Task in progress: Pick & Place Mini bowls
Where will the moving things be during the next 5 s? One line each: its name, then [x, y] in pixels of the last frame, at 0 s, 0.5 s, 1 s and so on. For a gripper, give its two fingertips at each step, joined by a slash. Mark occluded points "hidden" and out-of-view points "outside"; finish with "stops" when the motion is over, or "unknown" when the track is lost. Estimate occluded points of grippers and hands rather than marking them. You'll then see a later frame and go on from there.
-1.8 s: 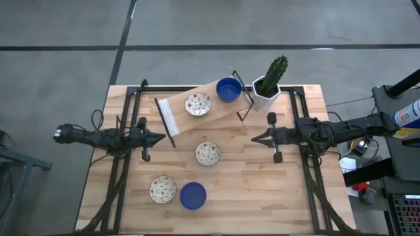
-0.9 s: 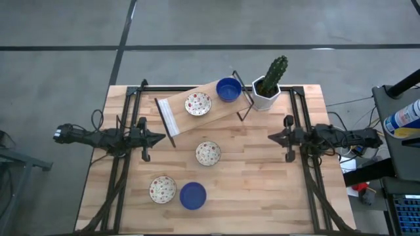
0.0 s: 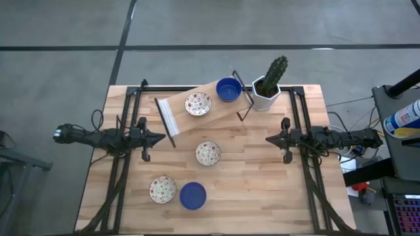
robot's left gripper: [165, 137]/[165, 137] [165, 137]/[165, 137] [165, 137]/[165, 137] [158, 134]/[158, 134] [178, 139]/[178, 141] [199, 142]/[201, 149] [211, 154]/[211, 161] [212, 160]/[212, 167] [210, 160]/[210, 166] [208, 160]/[208, 164] [211, 162]/[211, 162]

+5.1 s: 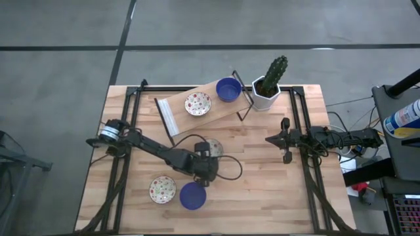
white floral mini bowl: [211, 151] [215, 147] [213, 128] [202, 103] [199, 100] stops
robot's left gripper: [212, 162]/[212, 162] [214, 159]/[214, 159] [212, 140]/[212, 140] [204, 116]/[204, 116] [205, 111]/[205, 111] [203, 106]/[203, 106] [198, 108]/[198, 108] [201, 112]/[201, 113] [202, 113]/[202, 113] [201, 109]/[201, 110] [200, 110]/[201, 110]

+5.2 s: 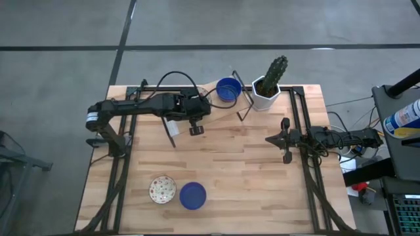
robot's left gripper: [200, 110]/[201, 110] [200, 110]/[201, 112] [202, 107]/[203, 110] [198, 109]/[199, 111] [195, 119]/[195, 122] [185, 159]/[186, 161] [172, 185]/[173, 188] [170, 202]/[171, 205] [171, 202]/[171, 204] [169, 198]/[170, 201] [171, 202]/[172, 204]

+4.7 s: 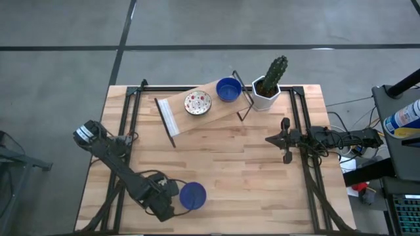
white floral mini bowl: [163, 189] [163, 189] [163, 186] [162, 182] [161, 177] [162, 175] [168, 174] [180, 164] [188, 143] [194, 116] [197, 99]
robot's left gripper: [169, 198]/[170, 201] [170, 201]/[171, 204] [168, 197]/[169, 200] [164, 193]/[165, 195] [163, 190]/[163, 190] [165, 187]/[165, 187] [168, 185]/[168, 185] [181, 177]/[181, 177] [191, 155]/[191, 155] [192, 128]/[192, 128] [194, 105]/[194, 105]

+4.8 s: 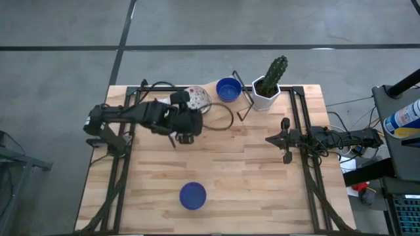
robot's left gripper: [194, 112]/[194, 112] [197, 104]/[197, 104] [199, 109]/[199, 109] [199, 111]/[199, 111] [198, 112]/[198, 112] [197, 111]/[197, 114] [195, 108]/[196, 114] [200, 151]/[200, 157] [195, 186]/[194, 191] [187, 204]/[186, 210] [183, 201]/[182, 206]

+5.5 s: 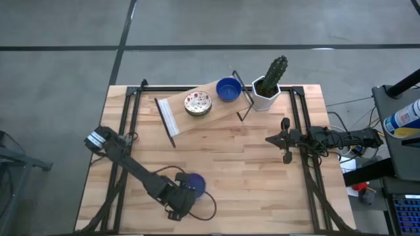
blue mini bowl: [192, 186] [200, 182] [204, 171] [209, 158] [214, 144] [219, 130] [218, 129] [217, 131] [223, 158] [228, 175] [231, 175]
robot's left gripper: [188, 199]/[188, 200] [197, 196]/[197, 196] [203, 182]/[203, 182] [205, 174]/[205, 174] [209, 163]/[209, 163] [219, 144]/[219, 144] [219, 141]/[219, 141] [219, 144]/[219, 144] [220, 167]/[220, 167] [221, 176]/[221, 176] [222, 177]/[222, 177]
robot's right gripper: [265, 139]/[265, 139] [265, 139]/[265, 139] [265, 139]/[265, 139] [265, 139]/[265, 139] [265, 139]/[265, 139] [265, 139]/[265, 139] [265, 139]/[265, 139] [265, 139]/[265, 139] [265, 139]/[265, 139] [265, 134]/[265, 134] [288, 154]/[288, 154]

